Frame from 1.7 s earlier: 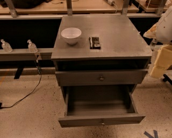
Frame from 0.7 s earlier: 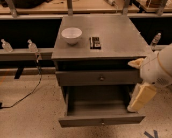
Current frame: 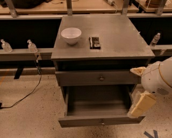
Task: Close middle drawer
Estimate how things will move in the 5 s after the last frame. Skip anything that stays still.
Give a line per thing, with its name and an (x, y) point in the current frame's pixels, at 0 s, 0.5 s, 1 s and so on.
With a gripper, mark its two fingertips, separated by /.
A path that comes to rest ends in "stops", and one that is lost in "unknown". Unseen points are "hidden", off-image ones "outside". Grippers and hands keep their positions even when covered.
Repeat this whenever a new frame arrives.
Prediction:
robot gripper: (130, 70)/(129, 116) (126, 82)/(126, 124) (121, 94)/(123, 132) (122, 98)/(121, 134) (121, 97)/(120, 132) (119, 98)/(118, 130) (118, 100)/(115, 130) (118, 99)/(114, 128) (117, 99)/(112, 127) (116, 99)/(110, 126) (117, 97)/(110, 123)

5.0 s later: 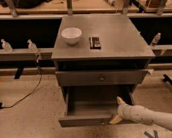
gray wooden drawer with metal knob: (100, 105) (100, 102) (100, 100) (100, 99) (99, 97) stops
robot gripper: (117, 97)/(110, 123) (118, 95)/(110, 119) (118, 91)/(110, 116) (118, 89)/(110, 113) (118, 88)/(110, 111) (119, 89)/(110, 112) (119, 93)/(111, 115) (120, 95)/(112, 118) (117, 93)/(110, 111) (114, 102)/(112, 107) (115, 111)/(115, 113)

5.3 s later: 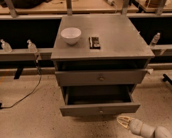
gray wooden drawer with metal knob: (99, 95) (99, 95) (99, 94) (99, 92) (98, 90) (98, 89) (98, 87) (98, 87) (98, 86) stops
robot gripper: (117, 117)/(117, 119) (116, 115)/(115, 117) (112, 112)/(112, 113) (110, 110)/(109, 111) (107, 107)/(107, 108) (107, 105)/(106, 107) (105, 104)/(105, 105) (105, 103)/(105, 104) (105, 102)/(105, 103) (105, 101)/(104, 103) (104, 100)/(104, 102)

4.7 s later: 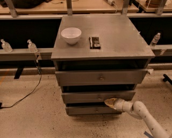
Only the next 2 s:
robot gripper: (105, 101)/(104, 102) (104, 100)/(104, 102) (103, 100)/(103, 101) (104, 99)/(104, 100) (106, 96)/(106, 97)

